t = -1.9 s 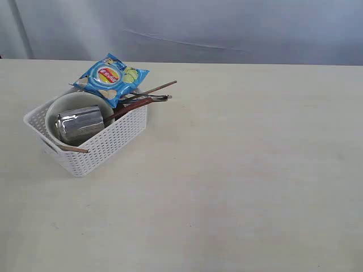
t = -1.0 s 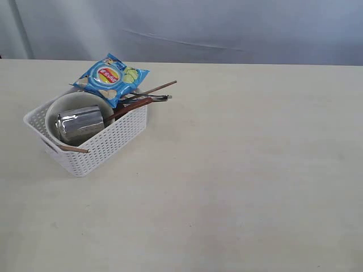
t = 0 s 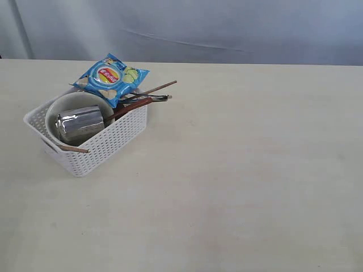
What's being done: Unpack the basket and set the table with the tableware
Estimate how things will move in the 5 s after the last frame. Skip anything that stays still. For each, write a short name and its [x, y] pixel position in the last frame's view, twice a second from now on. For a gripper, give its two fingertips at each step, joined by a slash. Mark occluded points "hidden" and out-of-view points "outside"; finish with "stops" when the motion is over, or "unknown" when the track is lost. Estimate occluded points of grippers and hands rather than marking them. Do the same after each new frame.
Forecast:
robot's right gripper: outside outside [334, 27]/[334, 27] [199, 72]/[199, 72] [182, 71]/[182, 71] [170, 90]/[166, 72] [173, 91]/[166, 74] [172, 88]/[164, 72] [172, 93]/[164, 79] [169, 80]/[167, 77] [174, 74]/[173, 71]

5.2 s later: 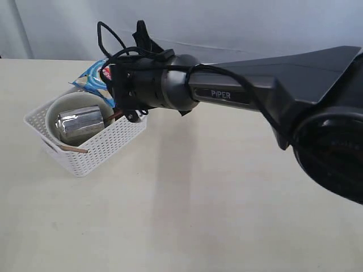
wooden chopstick: hidden hidden hidden [145, 78] [156, 46] [220, 55] [283, 64] [303, 80] [285, 165] [270, 194] [263, 193]
robot's right gripper: [175, 73]/[173, 70] [183, 58]/[182, 55] [193, 50]/[192, 47] [205, 41]/[204, 39] [217, 12]/[216, 9] outside [339, 53]/[340, 49] [323, 116]/[326, 114] [299, 212]/[303, 212] [282, 233]/[285, 233] [268, 234]/[271, 234]

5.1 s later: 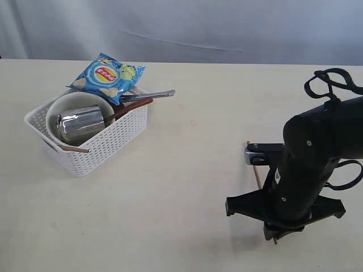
blue Lay's chip bag: [107, 79] [107, 79] [107, 79] [107, 79] [107, 79] [106, 79] [105, 78] [101, 77] [99, 75] [99, 69] [102, 52]
robot's right gripper: [268, 234]/[271, 234] [258, 234]/[281, 235] [246, 191]/[273, 187] [163, 65]/[202, 60] [126, 67]/[158, 68] [119, 73]/[150, 74] [124, 71]/[145, 72] [134, 71]/[136, 71] [132, 71]/[133, 71] [125, 53]/[125, 53] [120, 28]/[120, 28]

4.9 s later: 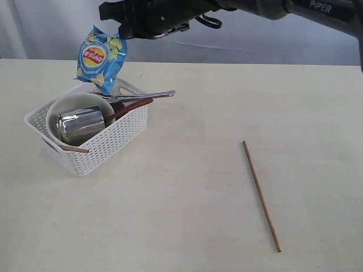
blue Lay's chip bag: [101, 59] [107, 24] [210, 52] [267, 100] [268, 118] [267, 121] [267, 124] stops
robot's right gripper: [121, 34]/[121, 34] outside [244, 20]/[244, 20] [299, 84]/[300, 84] [303, 109]/[303, 109] [301, 110]/[302, 110] [288, 106]/[309, 116] [257, 71]/[257, 71] [249, 89]/[249, 89] [278, 89]/[278, 89] [260, 112]/[260, 112]

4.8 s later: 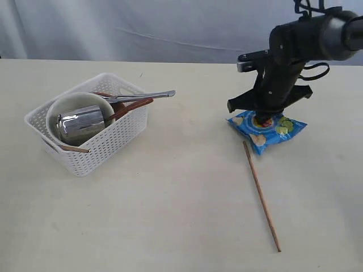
robot's right gripper: [259, 120]/[259, 120] [207, 74]/[207, 74] [143, 83]/[173, 84] [143, 86]/[172, 94] [148, 90]/[168, 96] [148, 86]/[167, 95] [155, 90]/[172, 102] [154, 89]/[171, 101] [154, 78]/[170, 90] [159, 77]/[176, 86] [158, 79]/[175, 86]

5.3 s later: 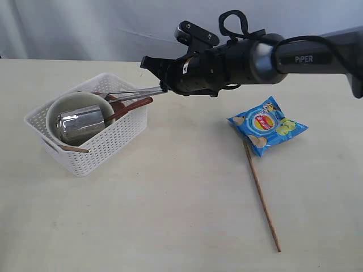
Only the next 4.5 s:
robot's right gripper: [161, 82]/[170, 86] [156, 82]/[165, 85] [158, 92]/[167, 95] [148, 76]/[164, 76] [136, 86]/[147, 71] [121, 111]/[122, 93] [108, 96]/[111, 77] [115, 109]/[116, 90] [123, 105]/[124, 86] [118, 106]/[118, 90]

